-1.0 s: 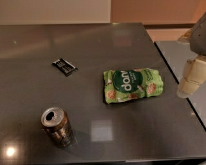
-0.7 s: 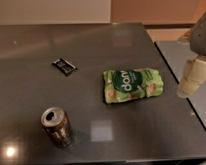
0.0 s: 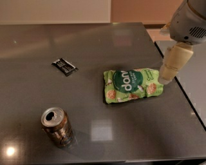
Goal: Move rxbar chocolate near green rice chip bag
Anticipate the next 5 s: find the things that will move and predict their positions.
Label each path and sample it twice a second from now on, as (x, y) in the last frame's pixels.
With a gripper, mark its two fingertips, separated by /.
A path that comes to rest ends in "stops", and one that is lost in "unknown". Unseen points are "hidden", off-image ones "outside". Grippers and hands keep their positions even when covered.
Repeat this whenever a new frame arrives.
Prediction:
robot gripper with beige fingers: (163, 82)/(165, 63) (142, 72)/(145, 54) (122, 65)/(125, 48) (109, 65)/(112, 48) (97, 67)/(99, 51) (89, 67)/(91, 52) (83, 67)/(86, 52) (77, 67)/(81, 52) (70, 67)/(73, 53) (62, 70)/(68, 55) (58, 73)/(65, 58)

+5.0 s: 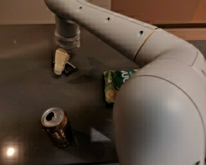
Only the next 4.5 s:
black chocolate rxbar: (65, 67) (65, 67) (65, 67) (66, 66) (67, 64) (70, 64) (75, 64) (81, 65) (87, 67) (92, 67)
robot gripper with beige fingers: (58, 73)/(65, 58) (56, 76)/(65, 61) (58, 77)/(66, 63) (62, 73)/(68, 62) (66, 70)/(70, 62) (71, 67)/(73, 62) (76, 68)/(78, 63) (82, 70)/(84, 64) (88, 72)/(90, 66) (94, 72)/(96, 66)

